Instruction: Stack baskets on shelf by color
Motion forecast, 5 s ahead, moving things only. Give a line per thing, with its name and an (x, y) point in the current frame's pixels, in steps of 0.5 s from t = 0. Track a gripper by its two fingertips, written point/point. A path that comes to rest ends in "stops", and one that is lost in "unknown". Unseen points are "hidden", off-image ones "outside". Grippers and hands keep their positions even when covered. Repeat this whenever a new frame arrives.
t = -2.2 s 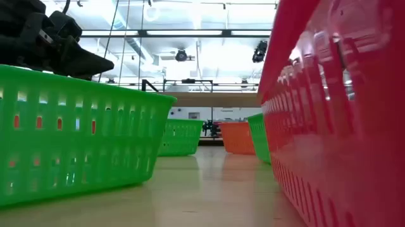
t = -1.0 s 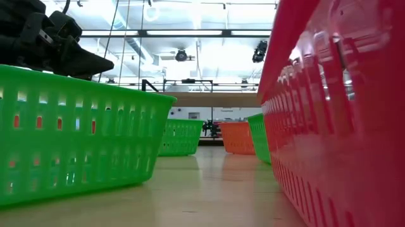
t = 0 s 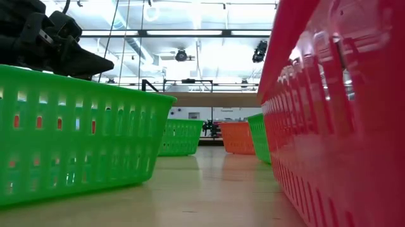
orange plastic basket: (25, 139) (25, 139) (25, 139) (25, 139) (25, 139) (25, 139) (25, 139) (25, 139) (25, 139) (25, 139) (26, 130)
robot's left gripper: (113, 67)/(112, 65) (115, 63)/(114, 61) outside outside outside (110, 35)/(110, 26) (61, 57)/(55, 36) (13, 52)/outside outside outside outside
robot's right gripper: (306, 55)/(305, 56) (306, 55)/(305, 56) (306, 55)/(305, 56) (306, 50)/(305, 51) (318, 4)/(318, 5) outside outside outside outside outside outside/(231, 8)

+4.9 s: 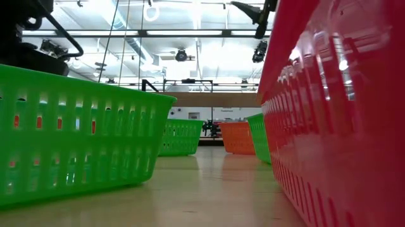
orange plastic basket: (25, 139) (31, 96) (64, 50) (133, 32) (169, 54) (170, 65) (172, 77) (173, 83) stops
robot's left gripper: outside outside (58, 33)/(58, 33) (137, 33)/(137, 33) (175, 72)/(175, 72) (172, 84)/(172, 84) (174, 83)/(173, 84) (181, 30)/(182, 27) outside outside outside
robot's right gripper: outside/(232, 3) outside/(231, 13) outside/(232, 18) outside/(233, 6) outside outside outside outside outside outside outside

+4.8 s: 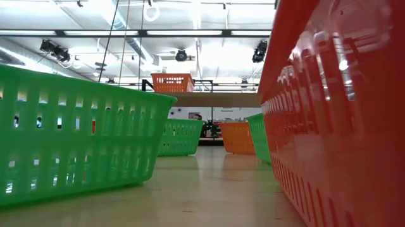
red plastic basket: (348, 117) (348, 117) (348, 117) (348, 117) (348, 117) (348, 117) (352, 116) (304, 120) (278, 1) (261, 50) (263, 61)
robot's right gripper: outside outside outside outside outside outside outside outside outside (272, 28)/(272, 29) (233, 41)/(234, 41)

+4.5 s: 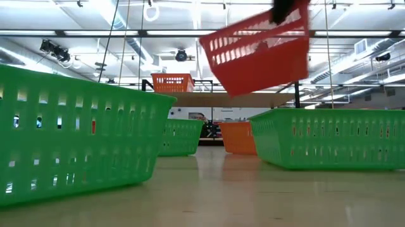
red plastic basket: (261, 50) (263, 61) (266, 71) (268, 82) stops
robot's right gripper: (272, 28)/(272, 29) (233, 41)/(234, 41) (243, 63)/(244, 63) (252, 81)/(254, 81) (248, 83)/(251, 83) (249, 84)/(253, 84) (246, 84)/(248, 84) (248, 83)/(250, 83) (246, 84)/(251, 84) (241, 73)/(250, 74) (220, 32)/(225, 38)

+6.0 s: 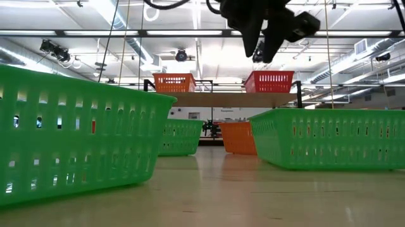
green plastic basket: (332, 139) (332, 139) (332, 139) (339, 139) (343, 139) (333, 110) (244, 26) (213, 33) (217, 46) (221, 59) (222, 66)
robot's right gripper: (250, 56)/(267, 64) (230, 73)/(262, 89) (244, 107)/(274, 119) (258, 137)/(287, 147) (271, 140)/(282, 144) (265, 91)/(266, 92) outside (209, 15)/(209, 15) (219, 44)/(219, 44) (222, 59)/(222, 59) (219, 59)/(219, 59)

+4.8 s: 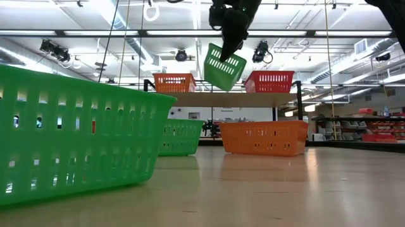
green plastic basket: (224, 67) (222, 66) (222, 66) (223, 69) (225, 80) (226, 80) (226, 80) (226, 80) (226, 80) (228, 80) (230, 80)
robot's right gripper: (221, 60)/(221, 60) (218, 58)/(218, 58) (218, 58)/(219, 59) (218, 58)/(218, 59) (219, 58)/(219, 60) (221, 54)/(221, 58) (230, 58)/(227, 60) (236, 75)/(232, 77) (223, 72)/(223, 74) (221, 71)/(221, 73) (217, 70)/(217, 70)

